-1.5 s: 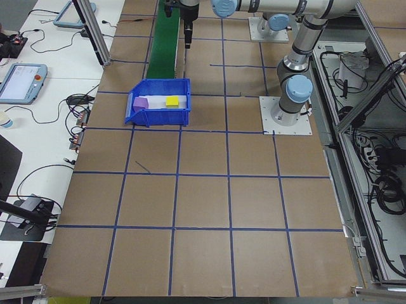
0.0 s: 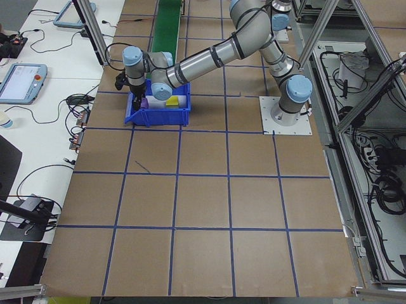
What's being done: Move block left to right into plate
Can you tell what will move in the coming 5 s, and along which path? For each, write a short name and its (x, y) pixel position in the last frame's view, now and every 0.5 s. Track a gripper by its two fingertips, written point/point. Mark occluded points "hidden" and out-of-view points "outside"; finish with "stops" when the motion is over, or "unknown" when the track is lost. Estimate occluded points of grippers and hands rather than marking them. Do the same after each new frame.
purple block: (141, 104) (140, 102) (142, 95) (151, 78) (159, 62) (160, 59) (161, 56) hidden hidden hidden hidden
yellow block: (172, 102) (172, 102) (172, 102) (172, 102) (172, 102) (172, 102) (172, 102) (172, 102) (171, 101) (169, 98) (166, 95)
robot's left gripper: (139, 110)/(143, 99) (140, 111)/(142, 104) (137, 96)/(139, 89) (148, 65)/(150, 59) (157, 69)/(161, 58) (155, 57)/(159, 46) (155, 52)/(158, 40) (162, 82)/(166, 70) (168, 99)/(172, 86) (170, 109)/(174, 96) (170, 109)/(172, 102)

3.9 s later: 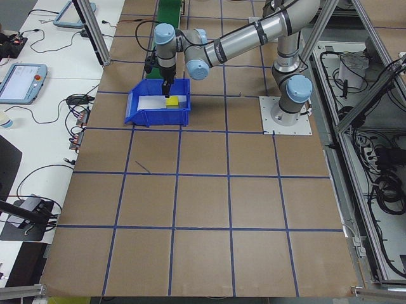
yellow block: (172, 102) (169, 99) (167, 96) (164, 93) (164, 82) (163, 71) (162, 62) (162, 61) (162, 59) (163, 55) (163, 51)
robot's left gripper: (167, 97)/(171, 84) (170, 107)/(174, 95) (171, 109)/(173, 102) (162, 98)/(164, 90) (156, 66)/(157, 59) (160, 63)/(163, 57) (159, 67)/(164, 58) (157, 61)/(162, 51) (173, 36)/(176, 25) (184, 40)/(186, 27) (190, 45)/(190, 32)
robot's right gripper: outside outside outside outside outside outside (168, 0)/outside (165, 1)/outside (165, 3)/(167, 1) stops

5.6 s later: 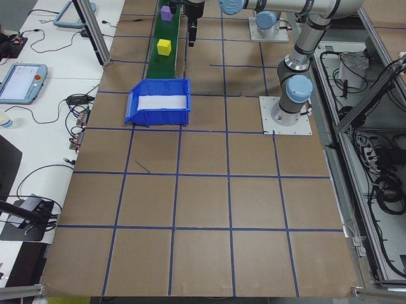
purple block: (167, 13) (167, 11) (167, 8) (167, 6) (167, 4) hidden hidden hidden hidden hidden hidden
yellow block: (164, 47) (165, 43) (165, 40) (165, 36) (166, 33) (166, 30) (167, 27) (167, 23) (167, 20) (168, 17) (168, 14)
robot's right gripper: (165, 3)/(167, 2) (165, 4)/(168, 2) (166, 4)/(168, 3) (167, 7)/(169, 6) (166, 6)/(167, 5) outside outside outside outside outside outside

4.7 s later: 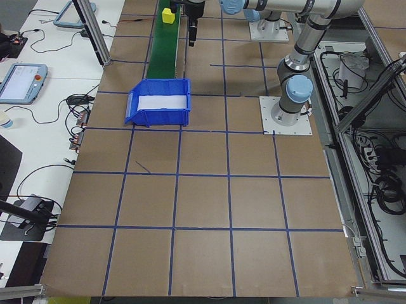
yellow block: (168, 16) (168, 13) (169, 10) (169, 8) (170, 5) (170, 4) hidden hidden hidden hidden hidden
robot's right gripper: outside outside outside (168, 2)/(173, 0) (167, 8)/(171, 6) (172, 7)/(173, 6) outside outside outside outside outside

